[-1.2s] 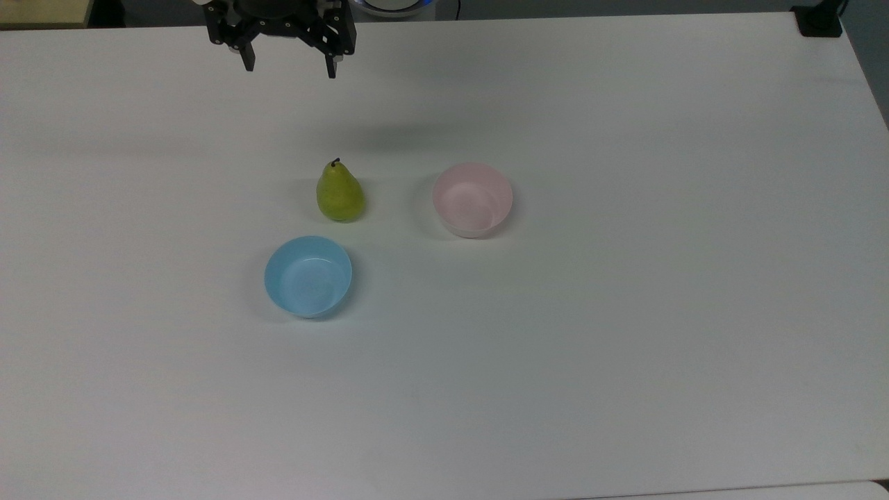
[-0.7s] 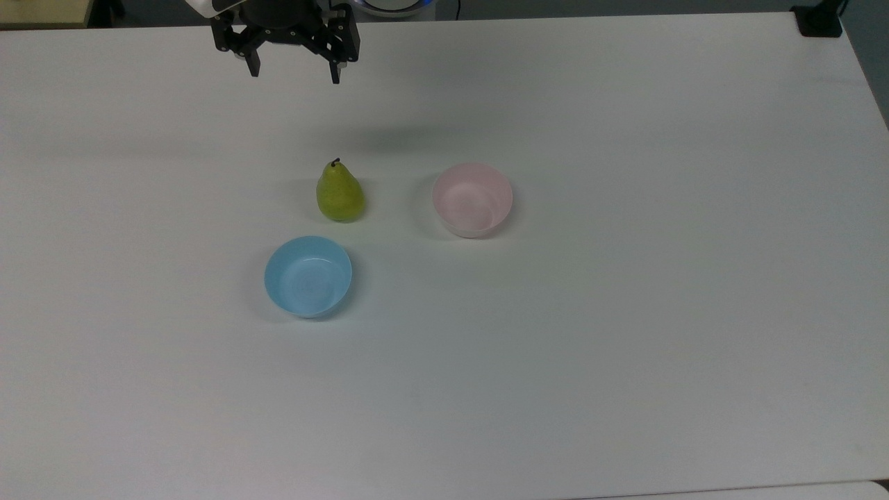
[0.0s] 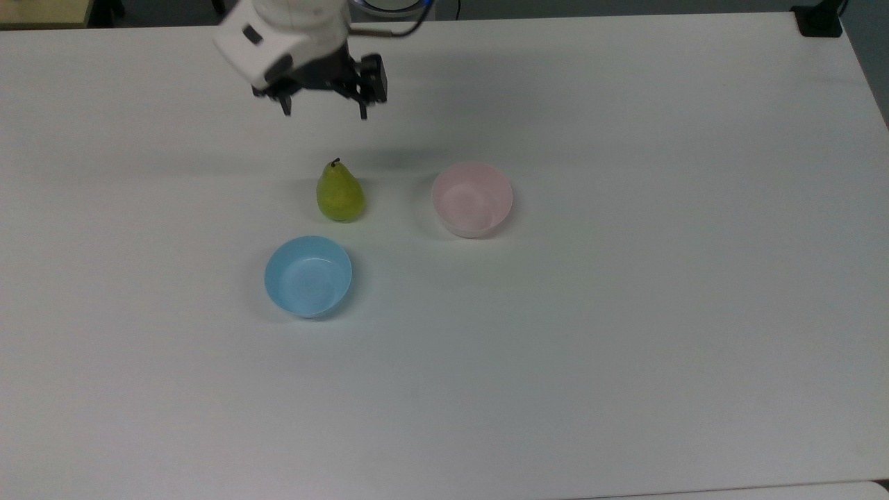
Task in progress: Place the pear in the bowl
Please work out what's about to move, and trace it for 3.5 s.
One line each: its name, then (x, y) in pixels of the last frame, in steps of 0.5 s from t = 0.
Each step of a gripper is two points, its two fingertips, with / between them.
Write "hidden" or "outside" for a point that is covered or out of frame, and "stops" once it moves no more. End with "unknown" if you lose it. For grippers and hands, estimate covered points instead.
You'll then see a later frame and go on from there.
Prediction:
green pear: (340, 193) (340, 193) (341, 193) (352, 193) (366, 172) (460, 173) (479, 198) (481, 201)
gripper: (295, 109)/(363, 113) (315, 160)/(377, 162) (314, 186)/(373, 187) (331, 196)/(373, 193) (342, 180)/(388, 175) (438, 183)/(481, 174) (461, 205)/(507, 195) (437, 196)/(497, 187)

